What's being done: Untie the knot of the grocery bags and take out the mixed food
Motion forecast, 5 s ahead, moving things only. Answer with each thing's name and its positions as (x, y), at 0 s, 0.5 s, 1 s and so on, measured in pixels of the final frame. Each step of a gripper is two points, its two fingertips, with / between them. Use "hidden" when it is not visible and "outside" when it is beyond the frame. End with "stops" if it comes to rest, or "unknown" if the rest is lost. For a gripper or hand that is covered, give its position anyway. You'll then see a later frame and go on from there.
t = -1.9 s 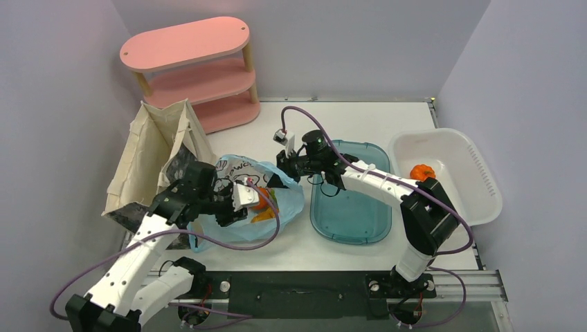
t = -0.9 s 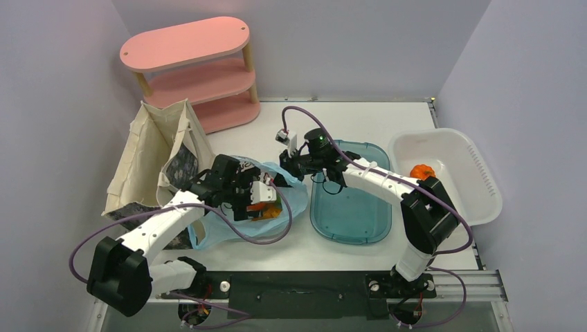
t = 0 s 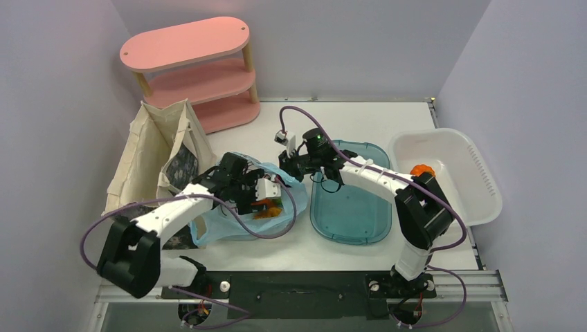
light blue plastic bag: (249, 199) (252, 196) (249, 197) (249, 196) (249, 196) (247, 192) (248, 189) (250, 191) (254, 199) (257, 197) (261, 193)
orange fruit: (262, 199) (263, 196) (263, 197) (263, 196) (272, 189) (311, 210) (336, 210) (369, 193) hidden hidden (345, 180)
green round fruit: (274, 199) (274, 194) (273, 197) (274, 196) hidden hidden hidden hidden (275, 191) (277, 184) (282, 181)
robot's left gripper: (257, 187)/(258, 208) (252, 182)/(255, 210) (257, 178)/(260, 206) (258, 188)/(259, 207) (264, 171)/(266, 196) (324, 202)/(319, 227) (337, 194)/(330, 226) (308, 181)/(308, 216) (258, 187)/(263, 216) (271, 184)/(275, 211) (280, 176)/(282, 202)
robot's right gripper: (273, 185)/(273, 184) (272, 181)/(273, 180) (271, 179)/(272, 178) (271, 180)/(272, 179) (271, 180)/(271, 179) (268, 180)/(269, 179) (278, 177)/(279, 177) (275, 180)/(276, 179) (273, 181)/(273, 180) (280, 183)/(280, 181) (286, 177)/(287, 176)

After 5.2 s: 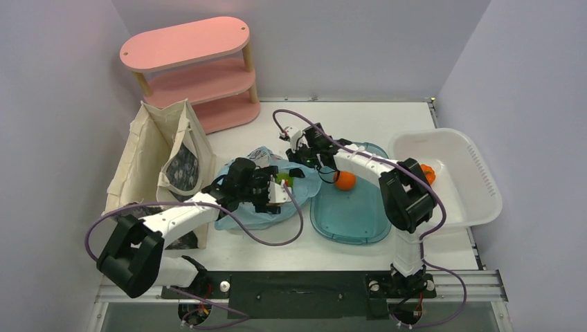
green round fruit: (283, 180) (275, 188) (271, 187) hidden hidden hidden hidden (264, 167) (267, 158) (282, 150) (345, 158)
golden fried chicken piece: (272, 205) (270, 209) (269, 210) (267, 208) (262, 211) stops
robot's left gripper: (276, 177)/(278, 203) (268, 183)/(269, 209) (263, 185)/(264, 212) (270, 180)/(271, 203) (260, 184)/(262, 203) (254, 189)/(257, 208) (252, 177)/(257, 197) (259, 155)/(264, 179) (267, 149)/(270, 173) (256, 140)/(266, 172) (249, 178)/(256, 210)
robot's right gripper: (290, 176)/(290, 175) (275, 195)/(276, 194) (278, 193)/(278, 192) (280, 194)/(280, 193) (280, 190)/(283, 185) (282, 172)/(293, 159) (304, 139)/(319, 128) (273, 167)/(282, 147) (261, 176)/(269, 157) (274, 154)/(281, 145) (346, 170)/(357, 162)

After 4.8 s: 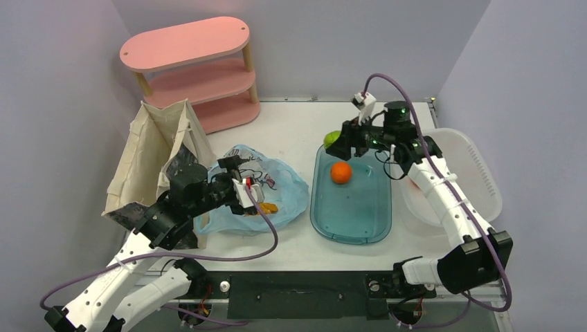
green round fruit: (335, 142) (366, 189) (367, 191) stops
golden fried chicken piece: (261, 209) (261, 209) (262, 208) (261, 208) (256, 206) (252, 200) (269, 182) (286, 174) (288, 169) (299, 154) (404, 132)
robot's left gripper: (248, 159)/(258, 192) (251, 190)/(258, 218) (249, 188)/(263, 210) (249, 194)/(263, 214) (255, 200)/(261, 208) (254, 186)/(259, 195) (256, 175)/(261, 186) (286, 164)/(287, 177) (290, 160)/(292, 173) (280, 155)/(284, 177) (248, 142)/(260, 161)
robot's right gripper: (326, 151)/(337, 143) (360, 198)/(372, 190) (361, 196)/(373, 188) (357, 198)/(375, 186) (355, 197)/(373, 185) (349, 183)/(368, 172) (336, 157)/(354, 150) (309, 158)/(320, 146) (294, 176)/(301, 166) (309, 161)/(311, 159) (406, 138)/(409, 138)

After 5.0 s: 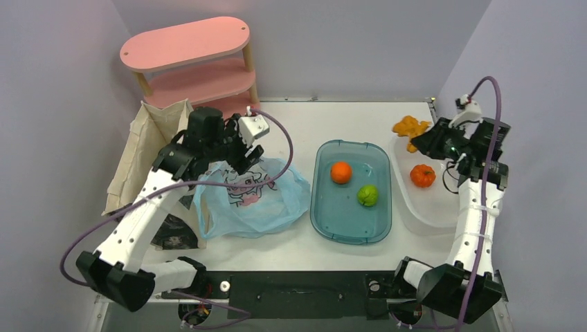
light blue plastic bag: (253, 197) (253, 196) (254, 190) (267, 157) (286, 127) stops
beige canvas tote bag: (160, 174) (160, 174) (160, 174) (161, 174) (162, 174) (162, 174) (162, 174) (168, 179) (184, 191) (185, 197) (192, 198)
golden fried chicken piece: (412, 130) (436, 174) (439, 204) (444, 206) (444, 206) (444, 206) (444, 206) (444, 206) hidden (444, 206) (444, 206)
teal snack packet: hidden hidden hidden hidden hidden hidden hidden hidden (209, 187) (213, 190) (220, 192)
robot's left gripper: (248, 141)/(260, 160) (261, 149)/(267, 168) (268, 164)/(269, 166) (280, 109)/(281, 111) (291, 80)/(299, 88) (235, 69)/(250, 80) (154, 141)/(175, 145) (176, 171)/(178, 172) (218, 221)/(219, 223) (226, 237)/(226, 239) (222, 208)/(226, 221)
robot's right gripper: (411, 140)/(415, 140) (439, 187)/(444, 187) (429, 205)/(451, 204) (420, 184)/(447, 185) (408, 176)/(435, 175) (387, 166)/(412, 159) (361, 163)/(384, 151) (327, 150)/(347, 134) (260, 141)/(277, 126) (216, 169)/(231, 145) (233, 167)/(235, 165)

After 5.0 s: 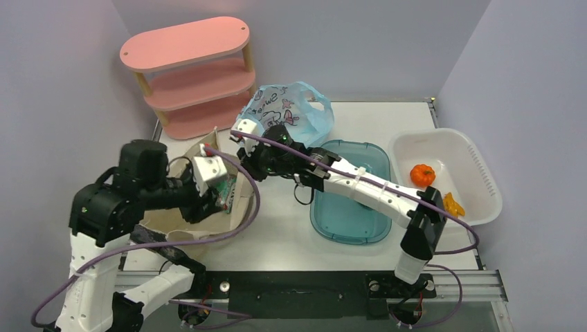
light blue plastic bag: (284, 124) (284, 124) (284, 124) (285, 123) (291, 118) (292, 118) (292, 118) (292, 118) (292, 118) stops
beige canvas tote bag: (193, 198) (218, 205) (226, 207) (235, 214) (235, 209) (233, 210) (234, 209) (232, 207) (228, 207) (228, 201) (224, 189)
teal snack packet: (221, 192) (239, 194) (242, 193) (247, 198) (254, 196) (255, 201) (256, 201) (255, 199) (252, 196) stops
robot's left gripper: (218, 193)/(224, 207) (208, 219)/(211, 229) (195, 226)/(198, 241) (209, 217)/(210, 236) (239, 197)/(236, 217) (247, 200)/(240, 218) (248, 200)/(243, 215) (243, 198)/(242, 199) (234, 194)/(235, 207) (247, 191)/(247, 206) (246, 190)/(243, 205)
robot's right gripper: (239, 170)/(240, 167) (267, 186)/(268, 183) (282, 180)/(284, 177) (288, 204)/(288, 201) (287, 208)/(287, 205) (280, 209)/(281, 205) (280, 212)/(281, 208) (280, 208)/(281, 204) (277, 204)/(277, 201) (279, 197)/(280, 194) (277, 194)/(278, 191)

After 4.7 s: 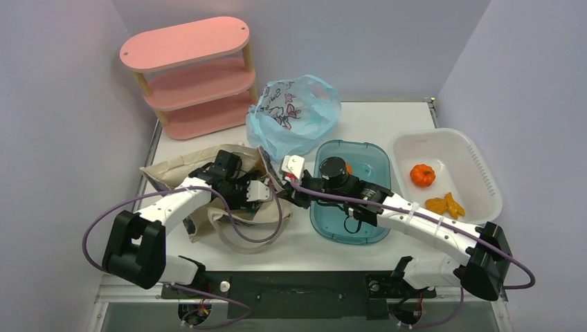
beige canvas tote bag: (223, 194) (226, 186) (226, 182) (218, 187) (212, 195) (216, 191) (218, 187) stops
teal snack packet: (251, 194) (253, 191) (251, 191) (240, 199) (237, 199) (236, 182) (233, 171) (227, 167) (247, 139) (294, 101) (310, 95)
robot's left gripper: (244, 189)/(243, 205) (250, 188)/(245, 203) (247, 189)/(246, 191) (235, 197)/(235, 199) (231, 193)/(231, 195) (228, 170)/(229, 172) (224, 158)/(225, 161) (213, 138)/(221, 150) (189, 113)/(206, 123) (203, 127)/(219, 137) (201, 138)/(215, 149)
robot's right gripper: (277, 195)/(278, 192) (278, 193)/(279, 190) (277, 191)/(278, 188) (270, 189)/(271, 186) (262, 201)/(265, 185) (255, 195)/(260, 165) (240, 189)/(243, 157) (242, 173)/(242, 170) (257, 138)/(258, 135) (320, 97)/(323, 94) (324, 104)/(326, 102)

